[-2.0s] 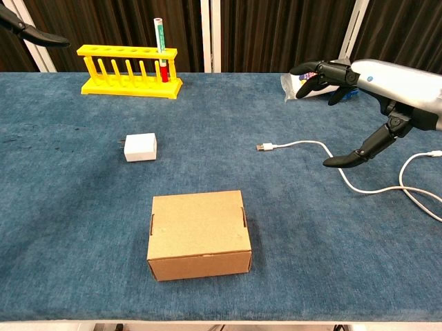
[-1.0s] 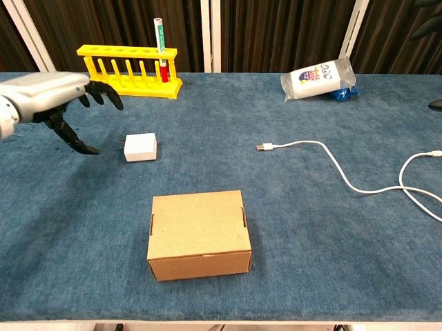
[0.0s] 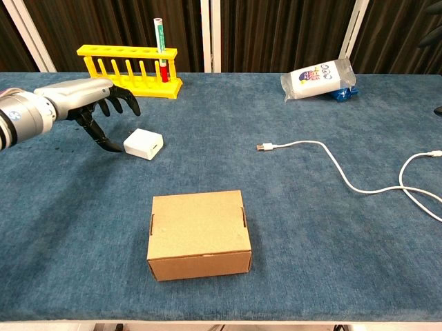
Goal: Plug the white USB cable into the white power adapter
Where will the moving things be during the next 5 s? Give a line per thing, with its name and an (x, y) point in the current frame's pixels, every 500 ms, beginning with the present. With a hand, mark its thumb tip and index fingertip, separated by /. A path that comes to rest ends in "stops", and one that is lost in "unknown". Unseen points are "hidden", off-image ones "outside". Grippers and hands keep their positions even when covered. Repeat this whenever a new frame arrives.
white power adapter: (143, 144) (143, 144) (143, 144) (143, 144) (143, 143) (144, 131) (134, 119) (130, 120) (127, 124) stops
left robot hand: (122, 150)/(139, 115) (126, 155)/(145, 123) (131, 155)/(147, 126) (135, 156)/(151, 130) (135, 154)/(147, 132) (138, 143)/(144, 121) (129, 132)/(134, 108) (124, 134)/(129, 109) (122, 138)/(127, 113) (121, 140)/(126, 115) (120, 140)/(125, 116)
right robot hand: (434, 110)/(419, 46) (436, 118)/(420, 54) (439, 121)/(423, 56) (441, 121)/(425, 56) (441, 121)/(430, 55) (435, 108)/(419, 45) (376, 105)/(359, 46) (300, 126)/(290, 96) (275, 148)/(270, 129) (271, 151)/(270, 138) (268, 152)/(269, 143)

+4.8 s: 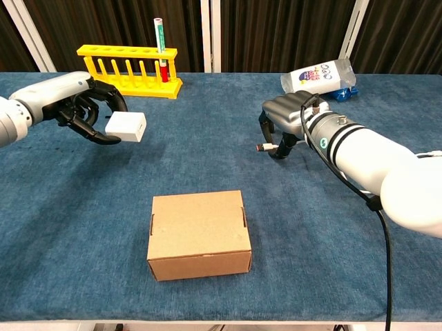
white power adapter: (126, 126) (125, 127) (124, 122) (124, 115) (133, 96) (145, 84) (158, 72) (168, 66) (174, 65) (179, 66) (179, 67)
white USB cable: (356, 180) (355, 179) (359, 170) (363, 162) (355, 163) (343, 166) (331, 167) (325, 166) (321, 164) stops
left robot hand: (120, 140)/(126, 116) (119, 141)/(125, 116) (118, 136)/(124, 111) (118, 128)/(124, 103) (127, 109)/(132, 84) (140, 96)/(144, 73) (153, 85)/(156, 62) (164, 78)/(165, 54) (170, 77)/(172, 53) (175, 79)/(175, 54) (175, 79)/(176, 55)
right robot hand: (269, 153)/(270, 143) (266, 150)/(267, 142) (272, 121)/(273, 112) (279, 92)/(280, 84) (267, 90)/(267, 81) (249, 83)/(248, 73) (230, 79)/(229, 68) (217, 76)/(217, 65) (211, 73)/(212, 62) (209, 76)/(209, 64) (208, 78)/(207, 66)

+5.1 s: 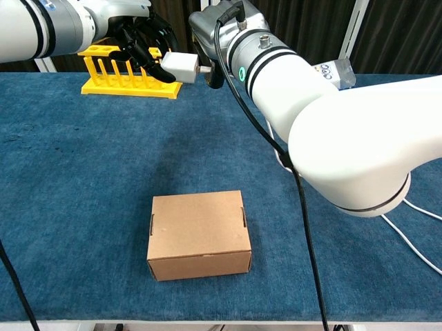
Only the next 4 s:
white power adapter: (180, 68) (179, 70) (180, 72) (182, 72) (183, 72) (170, 78) (151, 95) (144, 122) (146, 131)
white USB cable: (318, 165) (318, 165) (316, 165) (316, 164) (316, 164) (315, 167) (324, 154) (334, 164) (335, 180)
left robot hand: (175, 79)/(176, 55) (175, 83)/(177, 58) (175, 85)/(178, 59) (180, 85)/(180, 59) (181, 85)/(181, 60) (167, 91)/(170, 66) (146, 108)/(152, 83) (135, 127)/(148, 104) (90, 107)/(106, 78)
right robot hand: (207, 78)/(207, 66) (206, 79)/(206, 68) (204, 81)/(204, 68) (206, 80)/(205, 68) (207, 81)/(206, 68) (222, 79)/(209, 44) (260, 94)/(239, 31) (319, 117)/(290, 43) (351, 114)/(328, 37)

